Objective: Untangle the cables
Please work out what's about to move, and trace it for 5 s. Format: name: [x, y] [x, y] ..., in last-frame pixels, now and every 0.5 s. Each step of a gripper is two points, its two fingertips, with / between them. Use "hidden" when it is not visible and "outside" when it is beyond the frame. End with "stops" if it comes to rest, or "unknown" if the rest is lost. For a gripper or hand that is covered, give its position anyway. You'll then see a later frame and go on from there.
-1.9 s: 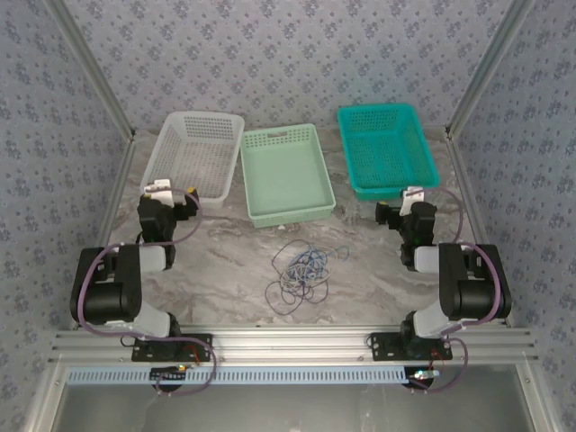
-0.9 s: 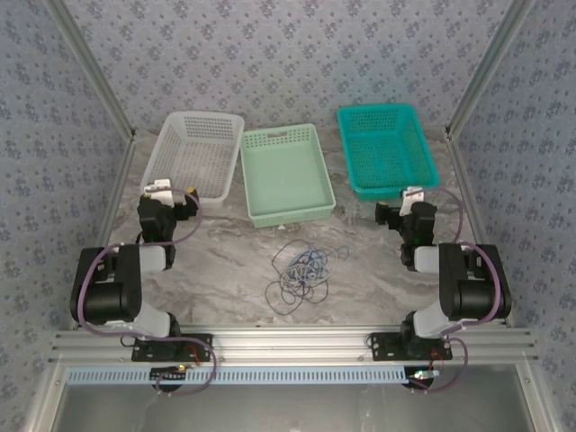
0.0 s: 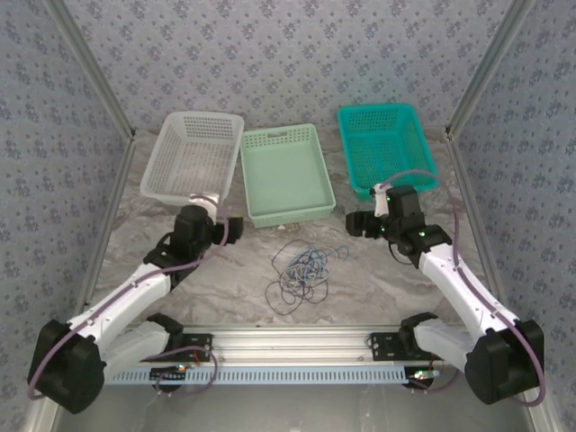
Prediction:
blue cable: [315, 261] [315, 261] [315, 261] [315, 261] [314, 257] [316, 245] [317, 231] [318, 214] [312, 219] [310, 215] [310, 207]
purple cable: [295, 287] [295, 287] [295, 287] [295, 287] [296, 286] [301, 283] [305, 282] [318, 277] [323, 274] stops
blue cable: [308, 266] [308, 266] [308, 266] [308, 266] [308, 264] [308, 259] [312, 256] [325, 248] stops
purple cable: [296, 269] [296, 269] [296, 269] [296, 269] [297, 268] [299, 266] [303, 264] [319, 261] stops
white cable: [301, 274] [301, 274] [301, 274] [301, 274] [302, 272] [302, 266] [304, 259] [311, 256] stops
robot's left gripper: [207, 213]/[236, 217] [279, 240]/[300, 251] [299, 244]/[316, 250] [308, 250]/[312, 251] [313, 234]/[313, 234] [320, 222]/[320, 222] [314, 211]/[314, 211] [301, 196]/[301, 196] [292, 197]/[292, 197] [297, 179]/[297, 179] [300, 183]/[300, 183]
robot's right gripper: [350, 219]/[374, 218] [333, 240]/[354, 240] [339, 241]/[362, 242] [343, 242]/[366, 245] [340, 241]/[365, 240] [317, 242]/[343, 236] [331, 227]/[347, 226] [344, 200]/[350, 199] [343, 185]/[350, 183] [310, 237]/[334, 224] [314, 216]/[340, 210]

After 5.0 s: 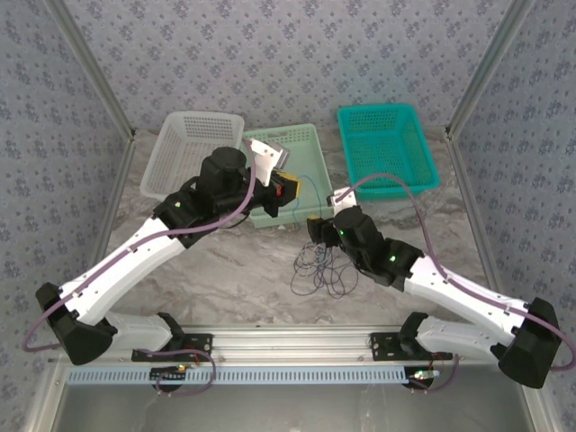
blue cable: [310, 207] [306, 194] [300, 183] [293, 175] [285, 167] [282, 176] [283, 191] [287, 197] stops
robot's left gripper: [300, 183]/[300, 183] [305, 163]/[305, 163] [298, 143]/[298, 143] [260, 116]/[260, 116] [269, 122]/[269, 122] [276, 144]/[276, 144] [275, 162]/[289, 162] [275, 183]/[291, 187] [276, 252]/[289, 260] [285, 276]/[296, 284] [289, 284]/[295, 289]
robot's right gripper: [314, 217]/[339, 210] [312, 217]/[337, 212] [322, 240]/[345, 237] [335, 239]/[361, 237] [341, 241]/[368, 241] [340, 246]/[366, 246] [340, 248]/[365, 248] [335, 243]/[359, 243] stops

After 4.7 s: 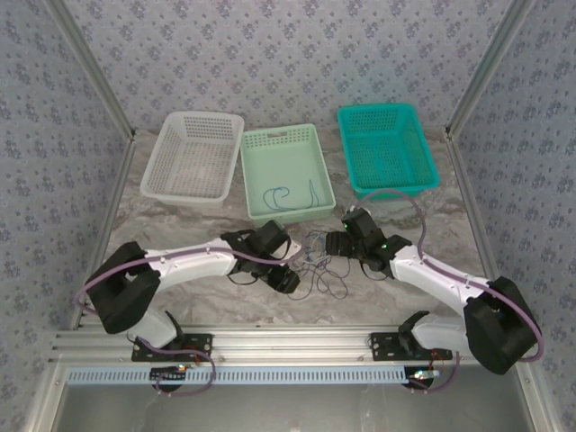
purple cable: [317, 276] [317, 276] [317, 276] [318, 270] [315, 258] [312, 243] [309, 227] [306, 210] [307, 197] [307, 192] [300, 189]
blue cable: [316, 247] [316, 247] [316, 247] [316, 247] [317, 248] [318, 250] [317, 252] [316, 253] [318, 253] [329, 251] [334, 251]
purple cable: [312, 256] [312, 256] [312, 256] [312, 256] [312, 256] [312, 256] [312, 256] [312, 256] [313, 256] [322, 256] [326, 256]
white cable: [307, 257] [307, 257] [307, 257] [307, 257] [306, 257] [305, 258] [305, 258] [304, 258] [304, 257] [314, 258] [318, 260]
robot's left gripper: [285, 279]/[295, 286] [293, 285]/[294, 286] [294, 280]/[294, 280] [301, 269]/[301, 269] [301, 253]/[301, 253] [304, 223]/[304, 223] [297, 200]/[297, 200] [288, 171]/[288, 171] [295, 153]/[295, 153] [283, 144]/[283, 144] [281, 155]/[281, 155]
robot's right gripper: [332, 241]/[358, 242] [332, 241]/[359, 242] [326, 240]/[354, 242] [323, 246]/[350, 248] [326, 249]/[353, 251] [327, 249]/[356, 252] [332, 247]/[361, 251] [335, 247]/[365, 251] [339, 247]/[369, 252] [363, 233]/[395, 242] [356, 227]/[388, 235]

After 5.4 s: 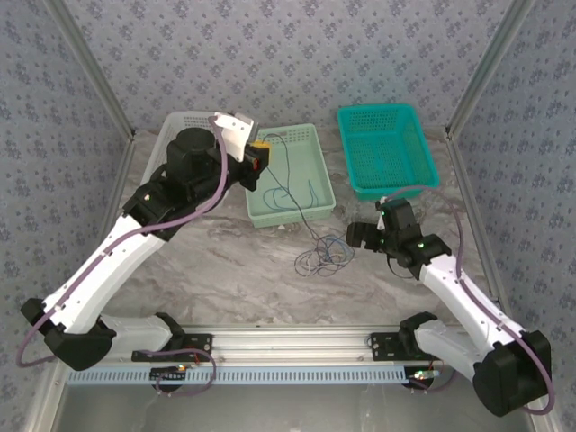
purple cable: [292, 186] [292, 187] [285, 185] [284, 184] [284, 183] [284, 181] [284, 179] [253, 144] [250, 138] [254, 135] [269, 135]
blue cable: [334, 252] [330, 255] [325, 255] [325, 255] [325, 255] [324, 255] [323, 255] [321, 250] [320, 257] stops
purple cable: [326, 257] [323, 260] [318, 259] [318, 259] [318, 259] [318, 256] [318, 253] [318, 247] [318, 246] [321, 251] [322, 252]
white cable: [316, 261] [314, 261] [311, 258] [311, 258] [311, 258] [311, 258] [311, 257] [312, 253] [308, 245] stops
robot's left gripper: [269, 147]/[269, 147] [271, 149]/[271, 149] [263, 142]/[263, 142] [261, 140]/[261, 140] [260, 138]/[260, 138] [262, 140]/[262, 140] [259, 138]/[259, 138] [221, 91]/[221, 91] [213, 65]/[213, 65] [217, 64]/[217, 64] [246, 62]/[246, 62]
robot's right gripper: [352, 233]/[381, 236] [339, 245]/[366, 243] [338, 252]/[360, 247] [333, 252]/[354, 245] [331, 253]/[356, 243] [324, 259]/[345, 248] [334, 249]/[336, 248] [345, 253]/[345, 253] [351, 256]/[353, 256] [342, 241]/[369, 237] [287, 229]/[314, 213]

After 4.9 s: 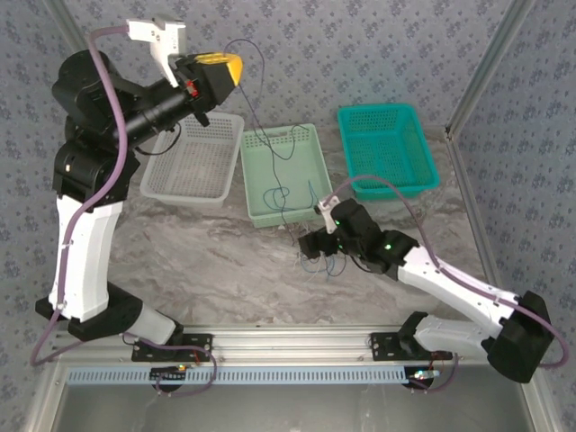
purple cable: [269, 136] [271, 131] [268, 127] [294, 155] [303, 175] [299, 171] [296, 166] [296, 167] [298, 172] [238, 151] [215, 138]
robot's left gripper: [238, 61]/[238, 61] [244, 61]/[244, 61] [226, 57]/[227, 58] [210, 99]/[229, 104] [218, 136]/[237, 141] [222, 159]/[237, 165] [275, 181]/[287, 191] [302, 173]/[303, 173] [271, 127]/[271, 127] [224, 89]/[224, 89] [165, 79]/[165, 79]
robot's right gripper: [303, 238]/[329, 224] [270, 222]/[292, 204] [270, 200]/[271, 199] [269, 115]/[270, 114] [240, 139]/[241, 138] [232, 113]/[233, 113] [240, 118]/[241, 118] [251, 124]/[251, 124] [311, 163]/[317, 162] [312, 193]/[334, 191] [319, 219]/[341, 217]

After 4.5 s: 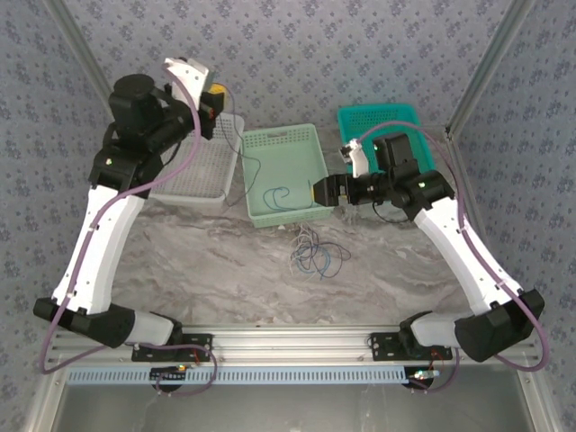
purple cable: [238, 151] [215, 138] [191, 125] [168, 112] [168, 116] [183, 145] [192, 163] [194, 170] stops
robot's left gripper: [222, 89]/[222, 89] [164, 79]/[164, 79] [149, 76]/[149, 76] [140, 43]/[140, 43] [133, 55]/[133, 55] [155, 97]/[155, 97] [174, 142]/[182, 138] [178, 164]/[203, 153] [182, 171]/[212, 165] [203, 198]/[233, 198] [204, 202]/[234, 202]
robot's right gripper: [312, 194]/[335, 191] [319, 220]/[341, 218] [328, 232]/[350, 231] [329, 232]/[352, 231] [330, 231]/[353, 231] [330, 231]/[354, 231] [330, 237]/[354, 237] [334, 242]/[357, 242] [340, 252]/[356, 251] [336, 252]/[348, 250] [335, 245]/[336, 245]

